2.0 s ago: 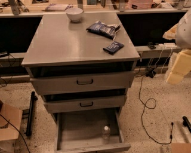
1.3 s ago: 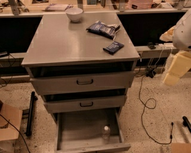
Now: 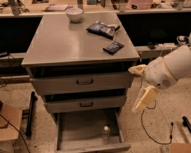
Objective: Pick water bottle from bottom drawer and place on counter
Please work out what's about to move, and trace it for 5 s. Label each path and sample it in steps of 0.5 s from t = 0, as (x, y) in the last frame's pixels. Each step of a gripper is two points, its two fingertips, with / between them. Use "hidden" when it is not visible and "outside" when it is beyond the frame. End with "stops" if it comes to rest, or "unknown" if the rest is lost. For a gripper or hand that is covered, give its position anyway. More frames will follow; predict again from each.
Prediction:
robot gripper: (129, 70)/(134, 111) (124, 79)/(128, 115) (124, 85)/(129, 117) (123, 88)/(128, 118) (123, 91)/(127, 120) (121, 94)/(125, 122) (117, 100)/(118, 128) (113, 102)/(114, 128) (111, 104)/(112, 128) (112, 106)/(113, 128) (113, 107)/(114, 128)

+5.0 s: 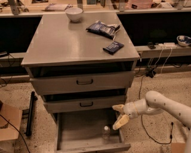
clear plastic water bottle: (106, 133) (106, 133) (106, 133) (106, 133) (106, 133) (106, 133) (106, 133) (104, 132) (103, 131) (103, 128) (105, 121)
robot gripper: (113, 107)/(114, 128) (110, 113)/(110, 134) (107, 119)/(105, 139) (108, 119)/(104, 139) (108, 120)/(104, 139) (109, 122)/(104, 140) (107, 125)/(103, 139) (102, 126)/(100, 135) (101, 124)/(99, 132) (101, 121)/(100, 128) (103, 114)/(103, 123)

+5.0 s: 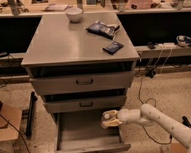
clear plastic water bottle: (105, 121) (106, 110) (105, 98) (101, 83) (99, 75) (100, 74) (101, 72) (102, 62) (100, 48) (91, 37) (89, 33)
robot gripper: (103, 114)/(103, 123) (104, 104)/(106, 115) (101, 92)/(105, 105) (95, 78)/(101, 92) (91, 71)/(99, 85) (91, 69)/(99, 84) (92, 68)/(100, 83) (93, 58)/(102, 75) (89, 44)/(101, 61) (81, 35)/(94, 49) (80, 31)/(91, 44)

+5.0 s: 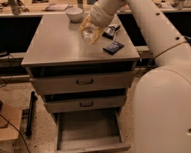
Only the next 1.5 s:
clear plastic water bottle: (89, 33) (89, 33) (89, 36) (86, 38)
robot gripper: (80, 31)/(91, 44) (82, 31)/(91, 44) (82, 33)/(89, 46) (79, 33)/(88, 49)

